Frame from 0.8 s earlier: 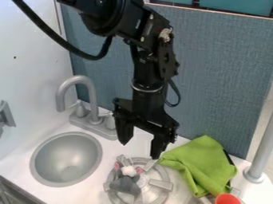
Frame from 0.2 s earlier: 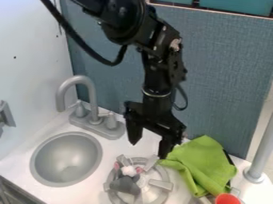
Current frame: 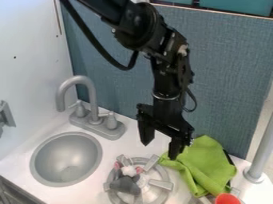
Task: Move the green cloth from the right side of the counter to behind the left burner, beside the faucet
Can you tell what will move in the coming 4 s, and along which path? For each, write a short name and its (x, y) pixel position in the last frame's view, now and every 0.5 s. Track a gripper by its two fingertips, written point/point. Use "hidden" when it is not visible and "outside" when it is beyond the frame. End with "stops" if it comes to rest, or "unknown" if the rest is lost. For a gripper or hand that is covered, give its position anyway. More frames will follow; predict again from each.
green cloth: (202, 165) (202, 165) (202, 165) (201, 166) (201, 167) (189, 161) (167, 150) (147, 140) (142, 140)
black robot gripper: (145, 145)/(172, 160) (165, 147)/(190, 161) (178, 154)/(202, 168) (185, 161)/(208, 174) (186, 165)/(209, 176) (176, 157)/(199, 165) (154, 148)/(177, 153) (135, 139)/(158, 144) (132, 129)/(154, 135)

